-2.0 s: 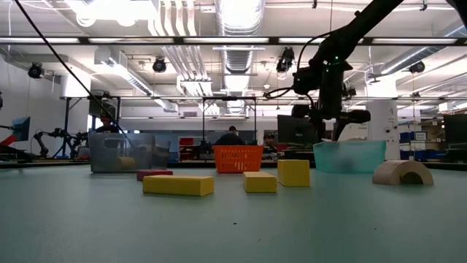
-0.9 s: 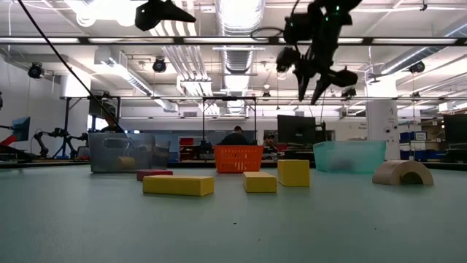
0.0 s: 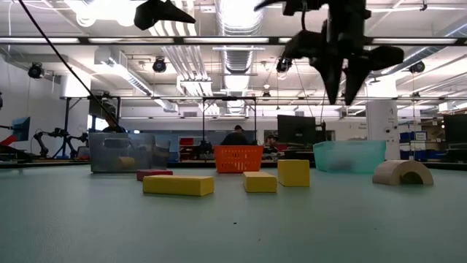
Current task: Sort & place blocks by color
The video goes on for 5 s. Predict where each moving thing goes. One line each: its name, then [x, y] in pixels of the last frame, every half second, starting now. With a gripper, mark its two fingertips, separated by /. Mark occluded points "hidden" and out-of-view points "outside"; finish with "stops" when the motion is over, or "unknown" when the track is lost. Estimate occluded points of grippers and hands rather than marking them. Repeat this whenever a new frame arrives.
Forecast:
small natural wood block: [391, 175] [391, 175] [391, 175] [391, 175] [389, 175] [368, 146] hidden hidden hidden hidden hidden
robot's left gripper: [194, 21]/outside [193, 21]/[203, 1] [193, 21]/[203, 1] [193, 22]/[203, 3] [192, 23]/[203, 4] [195, 19]/outside outside outside outside outside outside
robot's right gripper: [336, 104]/[347, 106] [356, 126]/[380, 125] [373, 158]/[405, 158] [379, 175]/[410, 176] [382, 178]/[396, 179] [364, 155]/[377, 158] [295, 49]/[300, 57] outside outside outside outside

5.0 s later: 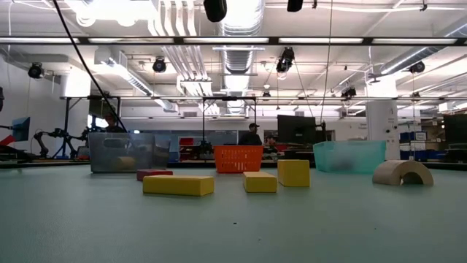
small natural wood block: hidden hidden hidden hidden [221, 65] [236, 103] [239, 128] [238, 155] [238, 165] stops
robot's left gripper: outside outside [247, 1]/outside [218, 55]/[224, 44] [215, 61]/[219, 53] [228, 107]/[230, 103] [225, 139]/[228, 138] [224, 141]/[227, 141] [223, 136]/[227, 135] [208, 99]/[213, 94] [180, 84]/[181, 76]

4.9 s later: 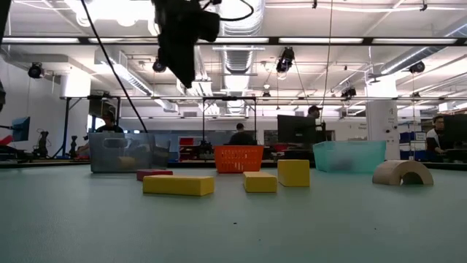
long flat yellow block: [178, 185] [178, 185] [178, 185] [178, 185] [178, 185] [179, 141] [163, 109] [142, 123] [134, 145] [136, 154] [137, 159]
robot's left gripper: [187, 86]/[189, 79] [174, 84]/[165, 73] [157, 112]/[131, 102] [184, 155]/[167, 153] [177, 179]/[161, 181] [177, 137]/[167, 134] [157, 104]/[160, 101] [135, 119]/[143, 117] [130, 144]/[138, 144] [133, 151]/[142, 150] [132, 150]/[145, 149]
robot's right gripper: outside outside/[300, 6] outside/[296, 13] outside/[296, 13] outside/[296, 13] stops

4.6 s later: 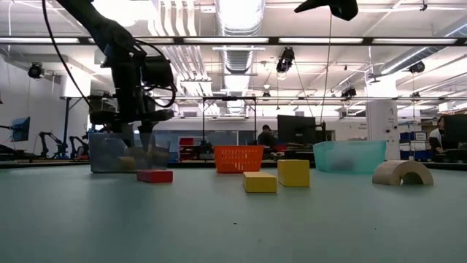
thick yellow block: [293, 172] [293, 172] [293, 172] [293, 172] [293, 172] [293, 172] [295, 172] [298, 172] [301, 159] [274, 77] hidden
robot's left gripper: [135, 150]/[144, 150] [131, 150]/[146, 149] [137, 135]/[153, 131] [147, 103]/[161, 94] [159, 86]/[172, 74] [159, 86]/[171, 75] [159, 86]/[171, 75] [159, 85]/[171, 75] [159, 85]/[172, 75] [171, 69]/[182, 56] [187, 35]/[193, 16]
robot's right gripper: outside/[294, 10] outside/[294, 10] outside/[292, 12] [273, 3]/[286, 26] [259, 46]/[279, 63] [272, 108]/[297, 117] [279, 149]/[304, 153] [291, 175]/[314, 177] [301, 166]/[301, 166] [273, 82]/[273, 82] outside

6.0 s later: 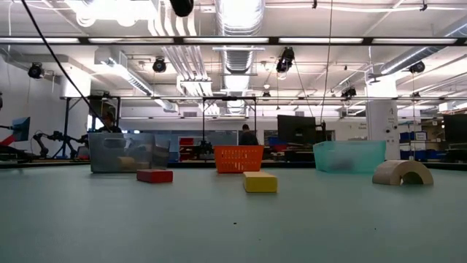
thick yellow block: hidden hidden hidden hidden hidden [202, 36] [147, 90] [140, 121] [137, 142] [137, 149] [137, 156]
robot's left gripper: outside outside outside outside outside [214, 6]/[214, 4] [141, 87]/[142, 87] [128, 125]/[127, 124] [130, 140]/[129, 140] [130, 141]/[127, 141] [135, 129]/[133, 128]

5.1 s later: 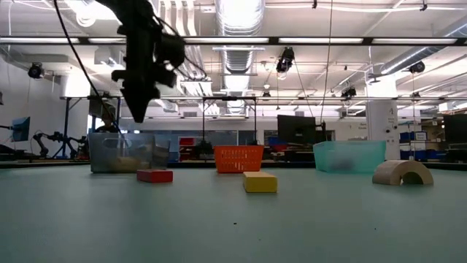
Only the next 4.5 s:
wooden arch block: [403, 172] [403, 172] [403, 172] [403, 172] [399, 172] [399, 171] [287, 112] [257, 117] [247, 137] [242, 156]
robot's left gripper: [138, 121]/[136, 121] [159, 81]/[159, 79] [164, 56]/[166, 53] [166, 54]/[168, 51] [173, 50]/[175, 46] stops
robot's right gripper: outside [322, 48]/[325, 53] [384, 78]/[374, 85] [418, 144]/[397, 148] [410, 172]/[391, 171] [403, 171]/[393, 172] [279, 107]/[281, 111] [241, 107]/[246, 111] [235, 129]/[242, 133] [237, 129]/[245, 135]

